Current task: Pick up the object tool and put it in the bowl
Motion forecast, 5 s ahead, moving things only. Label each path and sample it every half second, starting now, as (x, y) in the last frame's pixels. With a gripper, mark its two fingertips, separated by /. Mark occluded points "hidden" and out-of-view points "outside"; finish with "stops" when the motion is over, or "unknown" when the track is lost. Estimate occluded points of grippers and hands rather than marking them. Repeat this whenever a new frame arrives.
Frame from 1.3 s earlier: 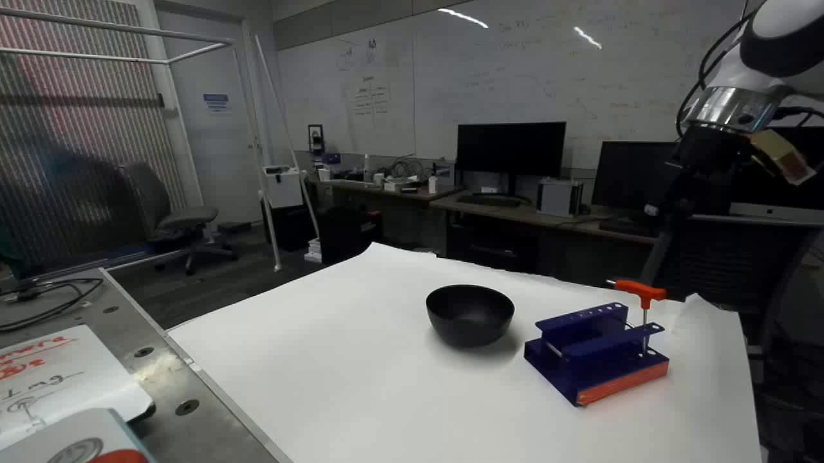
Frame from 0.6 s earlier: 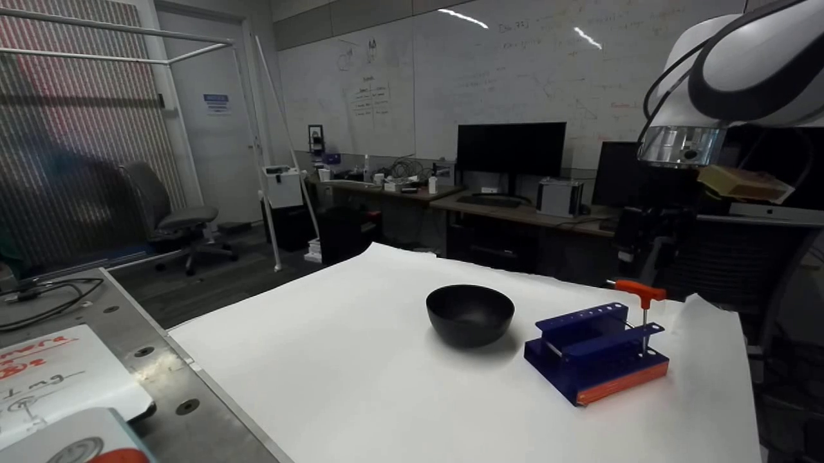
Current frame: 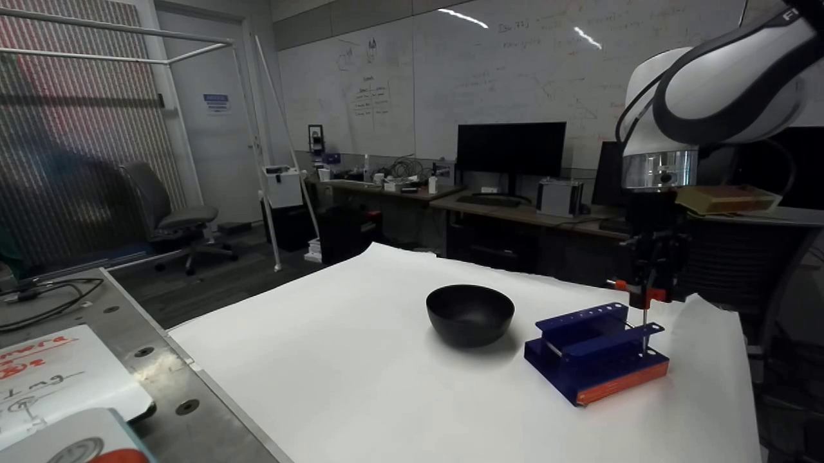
orange T-handle hex key: (641, 306) (642, 304) (625, 259) (593, 213) (516, 222) (478, 243) (471, 264) (470, 277) (468, 262) (496, 268) (507, 298)
gripper: (662, 303)/(638, 310) (660, 305)/(651, 307) (659, 263)/(651, 265) (613, 211)/(605, 209) (526, 230)/(518, 226) (479, 238)/(473, 232) (486, 298)/(480, 293) (478, 287)/(472, 283) (479, 275)/(474, 270) (513, 278)/(507, 272) (523, 314)/(518, 309)

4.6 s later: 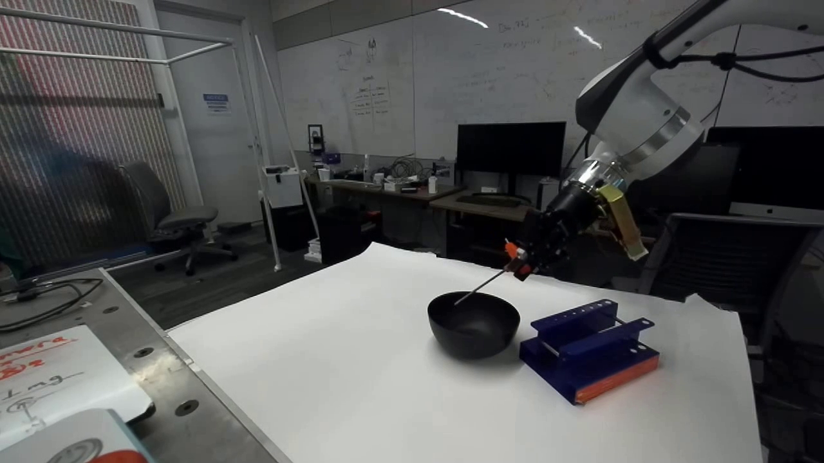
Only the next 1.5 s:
orange T-handle hex key: (502, 270) (508, 305) (496, 308) (487, 309)
gripper: (518, 283)/(513, 277) (522, 321)/(516, 316) (510, 324)/(498, 311) (534, 285)/(509, 267)

